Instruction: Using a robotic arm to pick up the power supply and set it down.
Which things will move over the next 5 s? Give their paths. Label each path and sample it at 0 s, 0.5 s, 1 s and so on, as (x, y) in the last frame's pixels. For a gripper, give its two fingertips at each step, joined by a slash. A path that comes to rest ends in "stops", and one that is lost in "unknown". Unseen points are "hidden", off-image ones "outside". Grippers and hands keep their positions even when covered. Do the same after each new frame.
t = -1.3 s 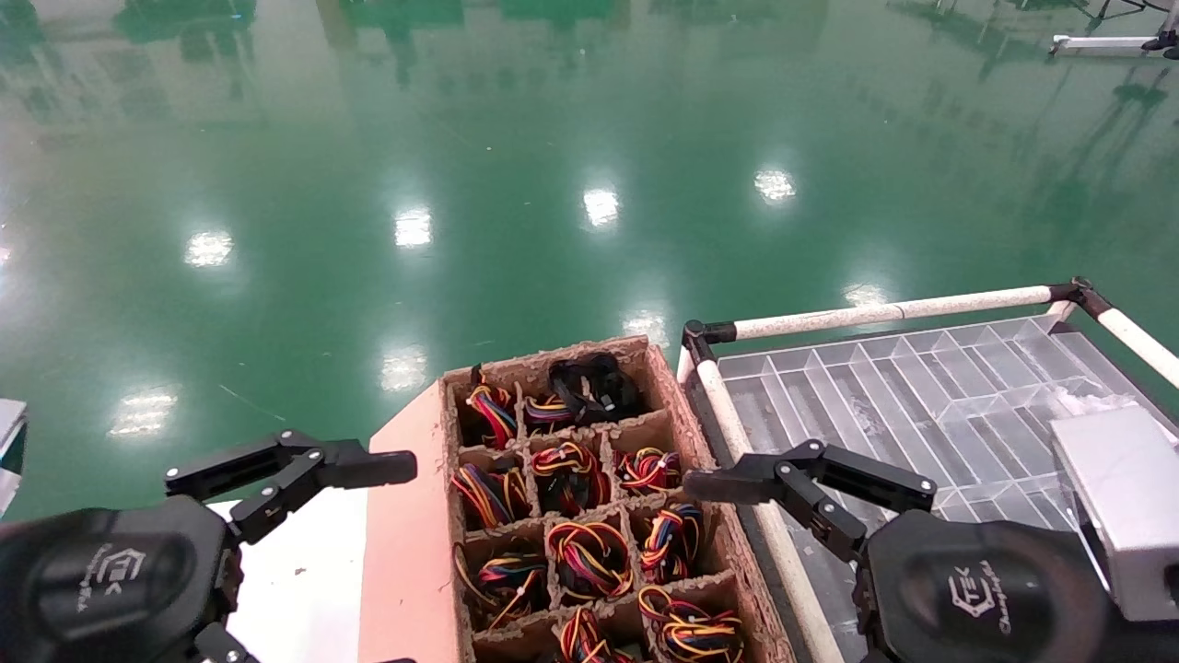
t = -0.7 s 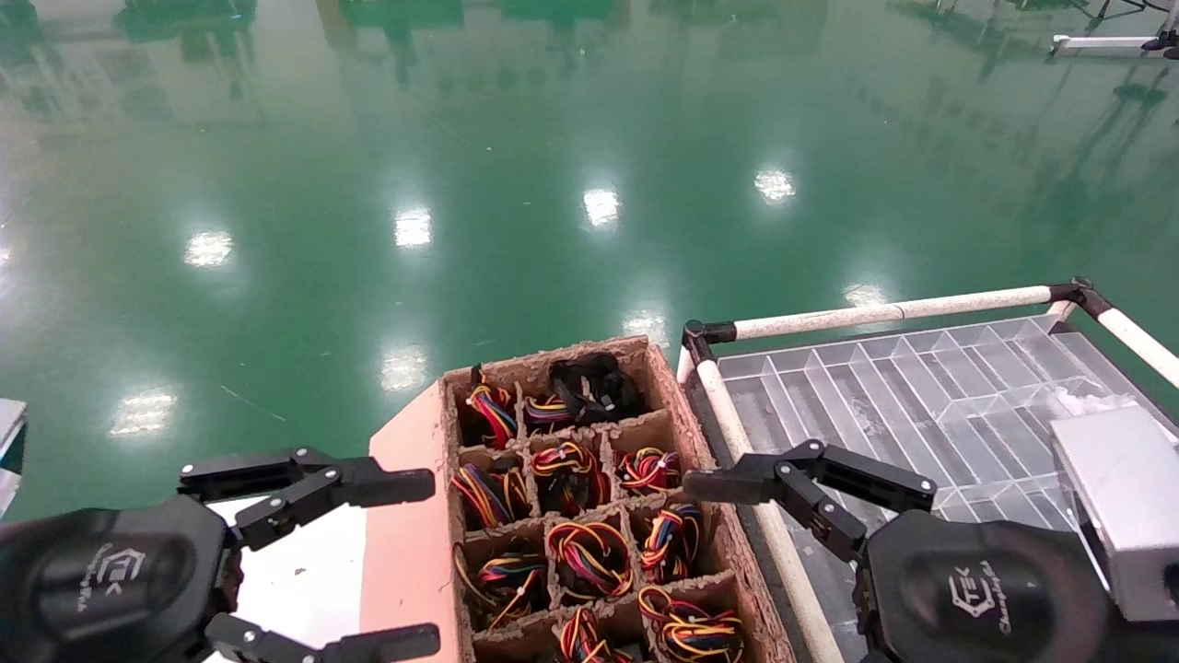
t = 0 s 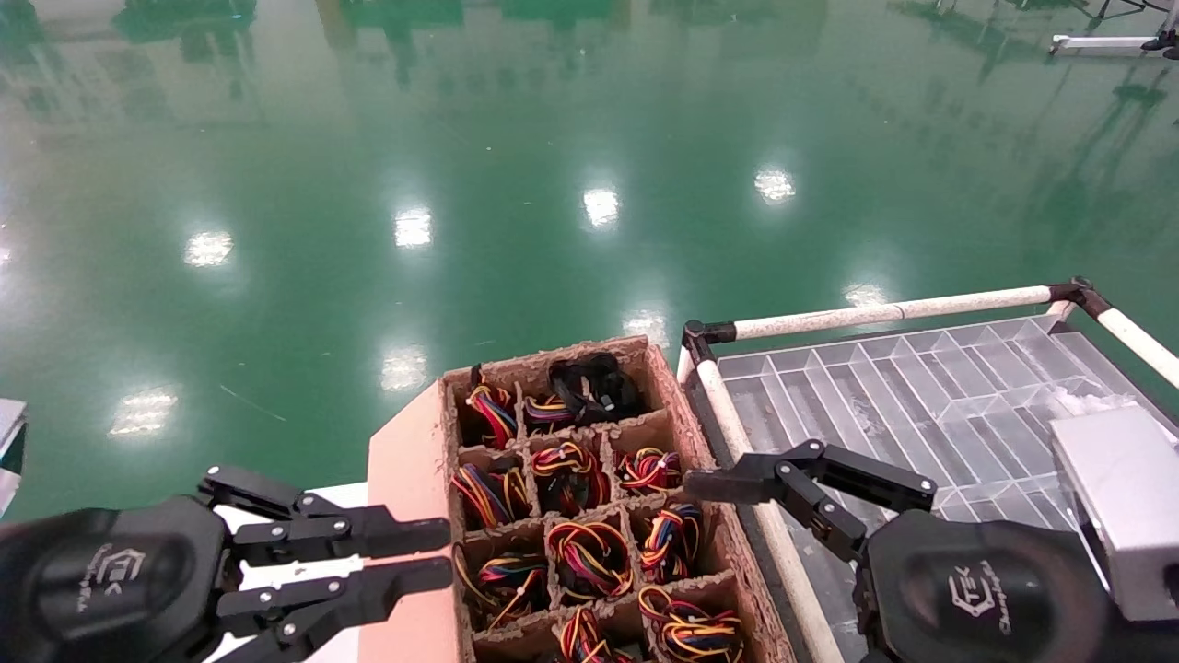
gray power supply with colored cables: (696, 641) (696, 641) (696, 641) (696, 641) (699, 638) (700, 603) (686, 464) (696, 306) (713, 303) (728, 315) (743, 321)
robot's left gripper: (446, 570)/(444, 521) (447, 550)/(447, 539) (447, 552)/(447, 537) (445, 577)/(443, 516) (429, 626)/(428, 482) (411, 658)/(414, 464) stops
robot's right gripper: outside/(701, 531) outside/(708, 550) outside/(689, 569) (685, 653)/(691, 582) (694, 627)/(696, 596) (699, 549)/(701, 539) (692, 343)/(695, 335) (714, 186)/(717, 178) (734, 190)/(737, 184) (786, 206)/(790, 201) (761, 233)/(765, 228)

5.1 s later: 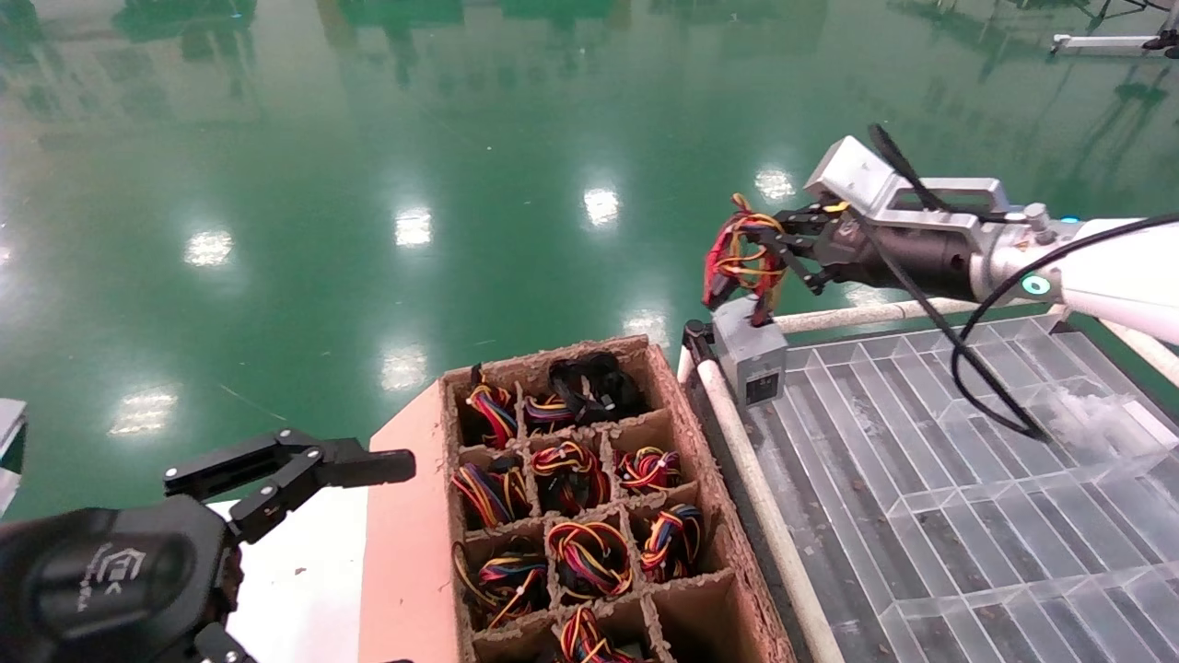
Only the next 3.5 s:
gray power supply with colored cables: (746, 322) (755, 346) (759, 339) (761, 354) (754, 358) (748, 362) stops
robot's right gripper: (755, 239)/(758, 234) (764, 256)/(768, 251) (771, 256)/(775, 252) (765, 273)/(769, 269) (762, 276)/(773, 264) (741, 269)/(773, 241) (736, 267)/(783, 225) (728, 302)/(774, 245)

